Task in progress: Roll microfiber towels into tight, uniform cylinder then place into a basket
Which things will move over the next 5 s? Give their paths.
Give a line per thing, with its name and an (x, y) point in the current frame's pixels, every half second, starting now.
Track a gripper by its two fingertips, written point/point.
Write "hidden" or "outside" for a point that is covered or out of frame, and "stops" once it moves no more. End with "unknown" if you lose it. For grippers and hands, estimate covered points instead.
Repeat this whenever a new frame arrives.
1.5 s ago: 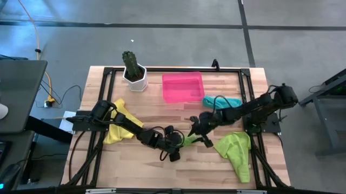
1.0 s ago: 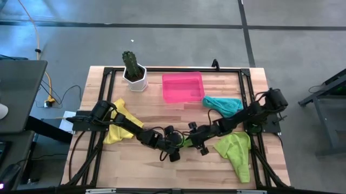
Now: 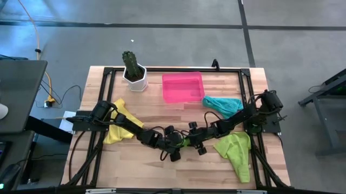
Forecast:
rolled green towel: (187, 141) (187, 141) (187, 141) (187, 141) (188, 129) (189, 110) (190, 92) (191, 84) stops
robot's left gripper: (182, 143)/(183, 148) (182, 143)/(183, 149) (182, 143)/(183, 148) (183, 142)/(184, 147) (180, 135)/(182, 141) (176, 126)/(178, 132) (173, 124)/(175, 130) (170, 126)/(172, 131) stops
robot's right gripper: (188, 144)/(186, 138) (186, 143)/(184, 136) (187, 145)/(185, 137) (189, 143)/(189, 142) (197, 134)/(197, 133) (194, 97)/(195, 96) (190, 86)/(191, 85) (196, 86)/(197, 86) (194, 88)/(195, 87) (193, 88)/(196, 87) (190, 89)/(195, 87)

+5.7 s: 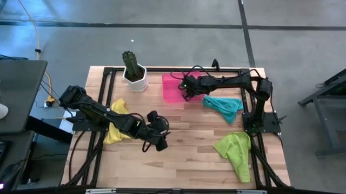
lime green microfiber towel: (236, 153) (236, 153) (236, 153) (236, 153) (236, 153) (236, 153) (236, 153) (236, 153) (235, 152) (232, 149) (211, 142)
robot's left gripper: (169, 126)/(171, 132) (169, 127)/(171, 132) (169, 127)/(171, 132) (169, 127)/(171, 132) (169, 126)/(171, 132) (169, 126)/(171, 132) (169, 126)/(171, 132) (169, 126)/(171, 132) (169, 129)/(170, 135) (168, 135)/(170, 141) (170, 137)/(171, 143)
robot's right gripper: (190, 91)/(194, 88) (187, 90)/(190, 86) (189, 88)/(191, 83) (186, 83)/(187, 78) (185, 86)/(186, 79) (198, 88)/(200, 80) (212, 118)/(216, 111) (226, 142)/(232, 136) (227, 150)/(232, 144) (219, 143)/(225, 137) (198, 140)/(202, 133)

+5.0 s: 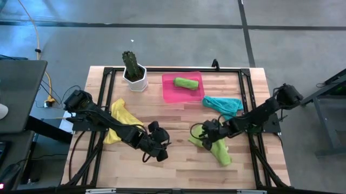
lime green microfiber towel: (211, 142) (212, 140) (207, 139) (199, 138) (194, 137) stops
robot's left gripper: (170, 137)/(171, 143) (170, 138)/(172, 144) (170, 139)/(172, 145) (170, 139)/(172, 145) (170, 138)/(173, 143) (171, 138)/(173, 142) (170, 137)/(173, 141) (171, 131)/(174, 135) (176, 136)/(179, 140) (175, 139)/(177, 141) (175, 140)/(175, 140)
robot's right gripper: (198, 140)/(202, 133) (211, 146)/(214, 138) (198, 142)/(201, 135) (185, 142)/(186, 134) (202, 127)/(206, 121) (204, 127)/(209, 121) (205, 127)/(209, 122) (207, 125)/(207, 125) stops

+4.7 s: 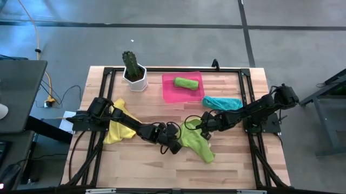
lime green microfiber towel: (194, 137) (191, 135) (188, 133) (178, 118) (177, 123) (177, 115) (176, 111) (178, 133) (178, 141) (178, 140) (177, 138)
robot's left gripper: (175, 140)/(176, 141) (174, 141)/(174, 141) (167, 128)/(167, 128) (160, 114)/(160, 114) (159, 116)/(159, 116) (153, 101)/(153, 101) (152, 104)/(152, 104) (157, 145)/(157, 145) (159, 158)/(159, 158) (158, 142)/(158, 142) (158, 133)/(158, 133)
robot's right gripper: (205, 125)/(205, 125) (204, 125)/(204, 125) (200, 119)/(200, 119) (197, 116)/(197, 116) (199, 117)/(199, 117) (205, 108)/(205, 108) (202, 106)/(202, 106) (205, 141)/(205, 141) (201, 148)/(201, 148) (198, 131)/(198, 131) (197, 126)/(197, 126)

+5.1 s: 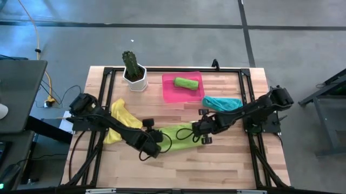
robot's left gripper: (158, 133)/(158, 133) (157, 132)/(157, 132) (157, 130)/(157, 130) (157, 130)/(157, 130) (156, 131)/(156, 131) (156, 128)/(157, 131) (163, 138)/(164, 142) (161, 141)/(162, 145) (161, 141)/(162, 145) (161, 141)/(162, 145) (162, 133)/(162, 137)

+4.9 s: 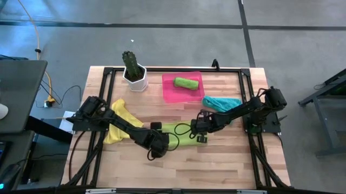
lime green microfiber towel: (180, 134) (181, 128) (180, 127) (178, 127) (176, 128) (176, 129) (172, 130) (171, 130) (170, 131) stops
robot's left gripper: (162, 135)/(163, 139) (163, 121)/(163, 124) (170, 130)/(171, 132) (172, 132)/(173, 134) (171, 142)/(171, 145) (176, 151)/(177, 154) (175, 160)/(176, 163) (174, 161)/(175, 164) (174, 163)/(174, 166) (171, 169)/(171, 172) (167, 156)/(167, 160)
robot's right gripper: (196, 129)/(197, 125) (191, 140)/(192, 136) (197, 131)/(197, 127) (202, 132)/(202, 128) (189, 143)/(189, 139) (202, 135)/(202, 132) (185, 146)/(185, 142) (189, 144)/(189, 140) (187, 146)/(186, 142) (178, 149)/(177, 145) (191, 140)/(190, 136)

